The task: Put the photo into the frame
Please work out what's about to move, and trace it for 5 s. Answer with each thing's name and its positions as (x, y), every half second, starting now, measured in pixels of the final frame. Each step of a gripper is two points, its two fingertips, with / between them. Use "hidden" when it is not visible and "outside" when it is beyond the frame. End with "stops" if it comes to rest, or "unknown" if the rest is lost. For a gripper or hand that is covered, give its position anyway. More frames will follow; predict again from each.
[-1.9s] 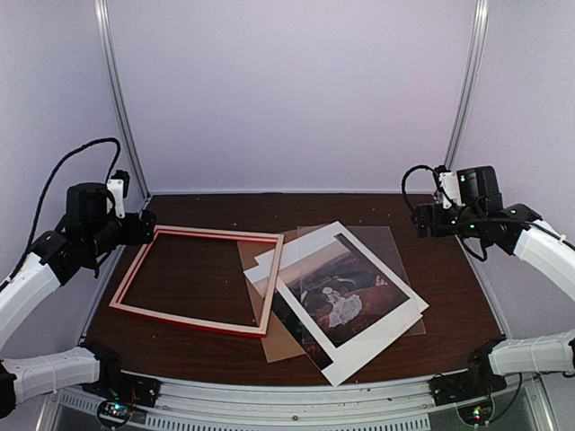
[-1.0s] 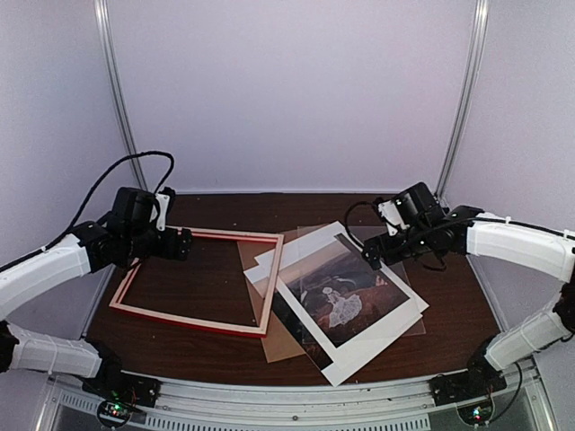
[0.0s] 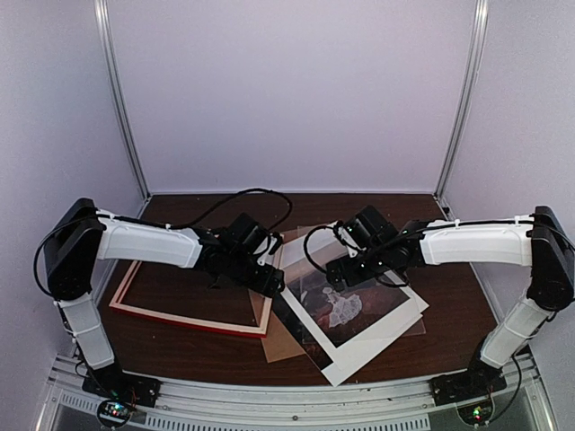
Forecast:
red wooden picture frame: (204, 274) (204, 274) (214, 262) (218, 257) (213, 259) (206, 263) (199, 265) stops
clear plastic sheet: (352, 279) (352, 279) (347, 285) (342, 289) stops
white mat border: (338, 287) (338, 287) (332, 291) (327, 293) stops
photo of woman in white dress: (331, 299) (331, 299) (323, 303) (317, 306) stops
brown backing board: (305, 288) (305, 288) (298, 290) (293, 291) stops
robot's left gripper: (260, 279)/(283, 288) (264, 289)/(278, 296) (264, 294)/(270, 297) (247, 301)/(251, 304) (218, 325)/(220, 329) (206, 325)/(208, 329) (189, 313)/(193, 322) (162, 276)/(178, 296) (126, 281)/(151, 286) (136, 288)/(149, 287) (142, 275)/(146, 275)
robot's right gripper: (328, 279)/(360, 267) (333, 283)/(365, 271) (335, 283)/(368, 270) (338, 284)/(370, 272) (341, 288)/(373, 276) (340, 289)/(372, 277) (336, 285)/(368, 273) (336, 286)/(367, 274) (331, 284)/(362, 274) (325, 286)/(355, 276) (325, 286)/(355, 276)

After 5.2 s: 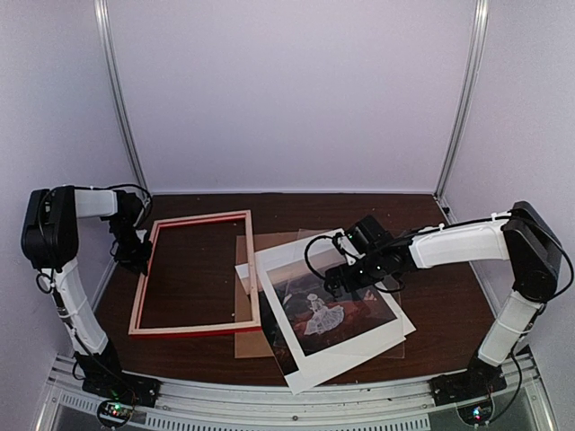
robot's left gripper: (142, 275)/(146, 274) (138, 265)/(142, 265) (124, 253)/(152, 253) (204, 253)/(232, 255) (271, 278)/(300, 280) (280, 286)/(306, 283) (286, 286)/(307, 281) (284, 285)/(304, 279) (282, 284)/(302, 277) stops
robot's right gripper: (326, 287)/(356, 277) (341, 288)/(371, 280) (369, 275)/(400, 275) (384, 278)/(414, 284) (379, 282)/(405, 291) (376, 277)/(399, 289) (380, 276)/(397, 290) (383, 277)/(396, 292) (384, 267)/(394, 279) (384, 263)/(391, 273) (383, 264)/(391, 270)

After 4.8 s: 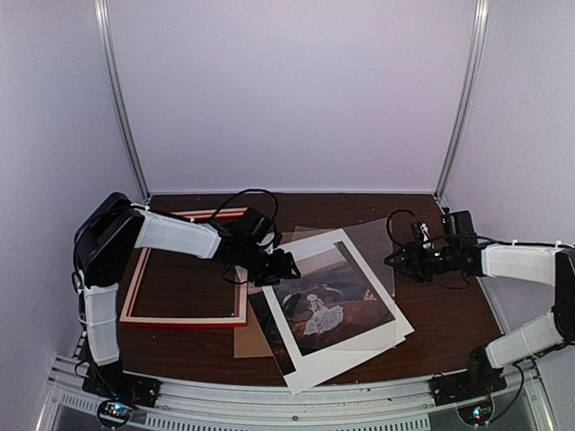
red wooden picture frame: (193, 265) (193, 265) (193, 265) (193, 265) (193, 265) (193, 265) (193, 265) (193, 265) (193, 265) (213, 267) (231, 278)
clear plastic sheet: (334, 283) (333, 282) (336, 277) (338, 278) (337, 279) (339, 272) (340, 264) (340, 260) (339, 257) (340, 258) (346, 252)
robot's left gripper: (281, 282)/(300, 277) (280, 282)/(300, 277) (282, 283)/(302, 278) (282, 284)/(302, 279) (283, 283)/(302, 279) (270, 257)/(292, 254) (153, 243)/(178, 234) (127, 257)/(150, 251) (133, 263)/(146, 262) (154, 276)/(162, 275) (171, 285)/(178, 285)
robot's right gripper: (384, 261)/(392, 269) (382, 262)/(389, 268) (382, 259)/(388, 265) (384, 260)/(388, 264) (383, 267)/(386, 269) (385, 256)/(385, 256) (382, 242)/(382, 242) (380, 236)/(380, 236) (380, 235)/(380, 235) (380, 236)/(380, 236) (382, 231)/(382, 231)

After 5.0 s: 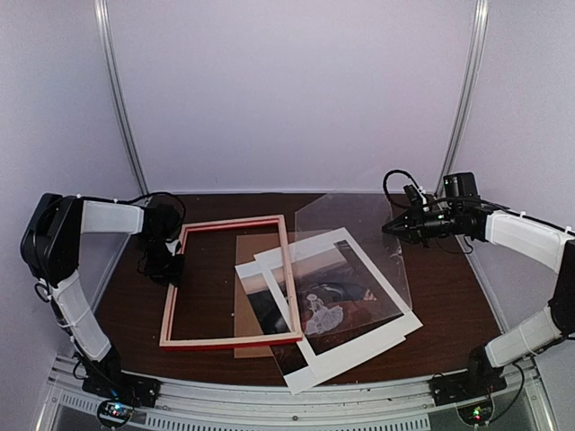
red wooden picture frame: (232, 278) (234, 288) (233, 288) (232, 287) (244, 288) (257, 288) stops
clear plastic sheet: (346, 251) (361, 226) (335, 213) (302, 198) (301, 198) (301, 199) (277, 227) (255, 261) (251, 281) (255, 284) (255, 284)
white mat border: (332, 293) (339, 290) (339, 290) (340, 289) (343, 287) stops
robot's left gripper: (172, 286)/(179, 286) (172, 291)/(184, 291) (170, 276)/(191, 273) (162, 284)/(184, 277) (176, 289)/(195, 281) (192, 286)/(210, 277) (141, 255)/(164, 241) (131, 251)/(156, 237) (135, 254)/(161, 239) (140, 257)/(165, 242) (141, 258)/(166, 242)
robot's right gripper: (383, 229)/(383, 229) (393, 202)/(393, 202) (347, 188)/(347, 188) (316, 174)/(316, 174) (327, 165)/(327, 165) (325, 172)/(325, 172) (281, 192)/(281, 192) (269, 241)/(269, 241) (288, 261)/(288, 261) (293, 265)/(293, 265) (294, 263)/(294, 263)

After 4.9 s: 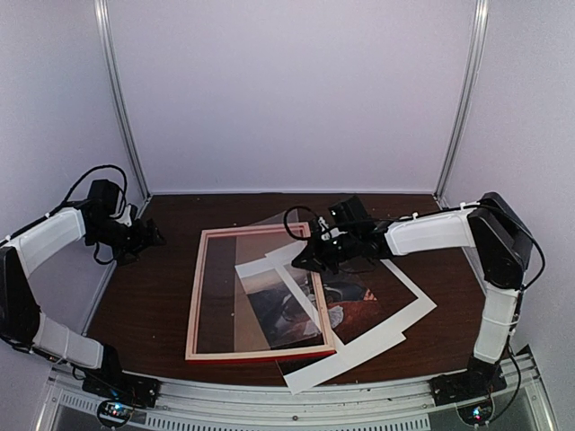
clear plastic sheet: (255, 284) (256, 284) (256, 284) (257, 284) (257, 285) (258, 286) (258, 286) (256, 278) (255, 255) (247, 257) (244, 269)
robot's left gripper: (141, 258)/(166, 242) (142, 258)/(167, 243) (142, 258)/(167, 243) (143, 259)/(168, 244) (143, 260)/(168, 245) (143, 260)/(168, 245) (144, 263)/(169, 247) (149, 266)/(174, 251) (147, 265)/(172, 252) (129, 260)/(157, 248) (126, 259)/(155, 247)
robot's right gripper: (294, 264)/(294, 264) (296, 264)/(296, 264) (296, 264)/(296, 264) (297, 265)/(297, 265) (298, 265)/(298, 265) (299, 267)/(299, 267) (299, 267)/(299, 267) (297, 257)/(297, 257) (282, 219)/(282, 219) (260, 211)/(260, 211) (280, 257)/(280, 257)

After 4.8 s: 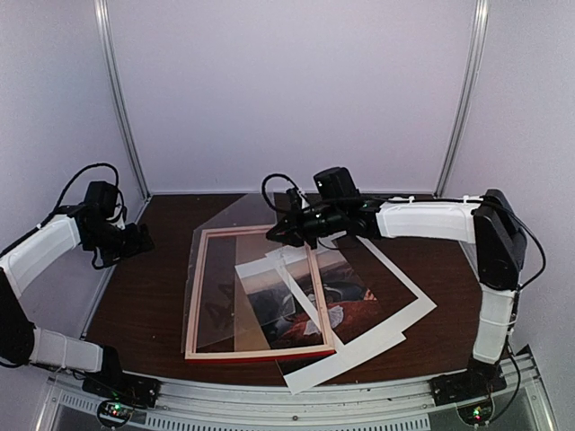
clear plastic sheet: (242, 265) (247, 274) (252, 283) (254, 284) stops
robot's left gripper: (124, 258)/(153, 247) (134, 258)/(161, 245) (149, 265)/(175, 253) (154, 267)/(180, 256) (155, 268)/(181, 257) (158, 267)/(185, 257) (162, 268)/(189, 258) stops
robot's right gripper: (269, 236)/(269, 236) (287, 264)/(287, 264) (290, 265)/(290, 265) (294, 264)/(294, 264) (295, 265)/(295, 265) stops

